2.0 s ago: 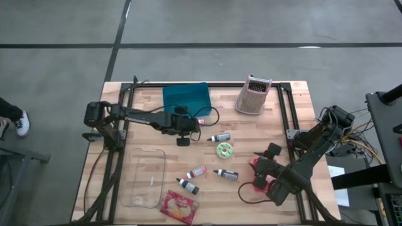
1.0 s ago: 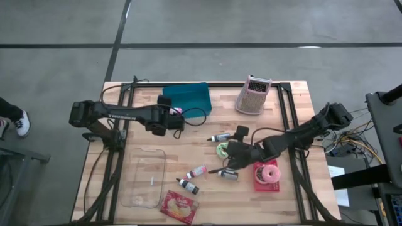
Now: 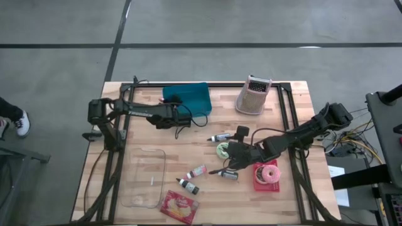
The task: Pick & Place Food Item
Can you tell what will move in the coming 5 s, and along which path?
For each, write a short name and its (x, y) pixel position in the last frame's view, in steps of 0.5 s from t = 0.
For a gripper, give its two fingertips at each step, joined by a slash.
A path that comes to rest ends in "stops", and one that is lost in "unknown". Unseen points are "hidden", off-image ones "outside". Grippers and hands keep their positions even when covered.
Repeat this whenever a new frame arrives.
robot's left gripper: (165, 99)/(162, 102) (167, 100)/(163, 102) (169, 103)/(165, 104) (170, 107)/(166, 108) (171, 105)/(164, 106) (177, 102)/(172, 108) (181, 118)/(179, 126) (178, 128)/(178, 137) (174, 124)/(175, 133) (172, 120)/(174, 129) (166, 118)/(169, 126)
robot's right gripper: (223, 147)/(226, 138) (223, 147)/(226, 138) (223, 147)/(226, 138) (224, 146)/(226, 137) (224, 146)/(226, 137) (223, 150)/(225, 141) (223, 154)/(224, 144) (223, 145)/(223, 136) (219, 142)/(219, 133) (214, 144)/(213, 136) (214, 145)/(212, 137)

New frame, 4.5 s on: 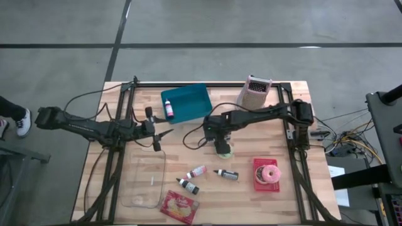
robot's right gripper: (214, 144)/(213, 136) (214, 145)/(212, 137) (218, 143)/(216, 136) (220, 143)/(217, 136) (219, 142)/(217, 137) (215, 138)/(215, 137) (216, 134)/(215, 134) (219, 132)/(218, 130) (217, 141)/(215, 133) stops

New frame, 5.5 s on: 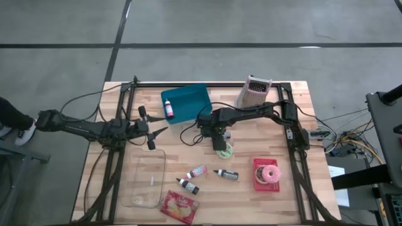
dark bottle with blue label: (220, 136) (208, 133) (197, 131) (189, 115) (192, 100) (202, 98) (204, 99) (204, 104) (204, 109) (202, 112) (201, 114)
robot's right gripper: (215, 139)/(214, 135) (210, 139)/(209, 135) (191, 134)/(191, 130) (183, 117)/(184, 112) (188, 98)/(190, 94) (198, 98)/(200, 94) (201, 99)/(203, 96) (200, 105)/(202, 102) (199, 109)/(201, 105) (200, 113)/(202, 109) (200, 114)/(203, 108)

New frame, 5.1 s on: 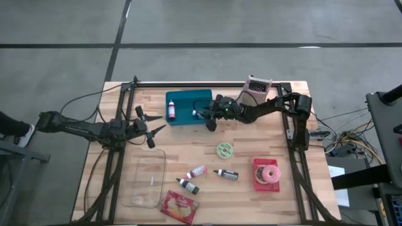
robot's left gripper: (163, 117)/(166, 125) (163, 117)/(166, 125) (170, 129)/(170, 137) (173, 130)/(174, 139) stops
robot's right gripper: (200, 114)/(203, 108) (199, 112)/(201, 106) (203, 128)/(203, 121) (212, 162)/(210, 155) (220, 169)/(218, 161) (225, 176)/(223, 167) (229, 182)/(227, 171) (222, 179)/(221, 169) stops

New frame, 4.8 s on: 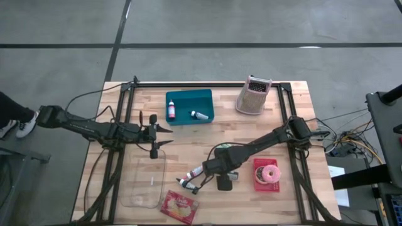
dark bottle with grey label: (227, 175) (227, 175) (228, 175) hidden hidden (197, 153) (196, 119) (205, 97) (203, 98) (203, 100) (203, 102)
robot's left gripper: (173, 132)/(173, 141) (173, 132)/(173, 141) (173, 132)/(173, 141) (173, 132)/(173, 140) (173, 132)/(173, 140) (173, 132)/(173, 140) (173, 132)/(173, 141) (173, 132)/(174, 140) (179, 114)/(182, 122) (190, 98)/(191, 106) (200, 96)/(201, 103)
robot's right gripper: (219, 178)/(218, 169) (220, 177)/(219, 168) (220, 176)/(220, 170) (219, 178)/(219, 174) (206, 175)/(206, 170) (187, 155)/(187, 150) (190, 112)/(191, 108) (201, 94)/(203, 91) (201, 95)/(202, 92) (201, 100)/(201, 97) (201, 100)/(201, 97)

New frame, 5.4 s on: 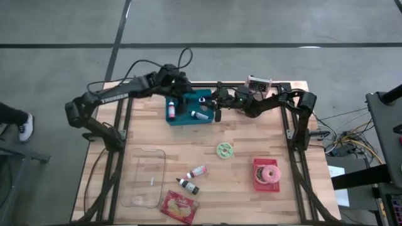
dark bottle with grey label: (203, 104) (203, 103) (202, 103) (202, 102) (202, 102) (202, 103) (202, 103) (201, 104) (199, 106) (196, 109) (194, 110)
robot's left gripper: (195, 93)/(196, 101) (200, 94)/(199, 102) (200, 95)/(199, 103) (200, 93)/(200, 101) (201, 94)/(201, 96) (200, 95)/(200, 97) (200, 96)/(200, 96) (200, 97)/(200, 97) (198, 101)/(198, 101) (196, 105)/(196, 105) (194, 106)/(194, 106)
robot's right gripper: (201, 101)/(201, 97) (199, 100)/(200, 96) (199, 99)/(200, 96) (199, 99)/(200, 95) (199, 99)/(200, 96) (199, 100)/(199, 96) (199, 100)/(199, 97) (199, 100)/(199, 96) (199, 102)/(200, 93) (203, 88)/(206, 82) (203, 88)/(207, 82)

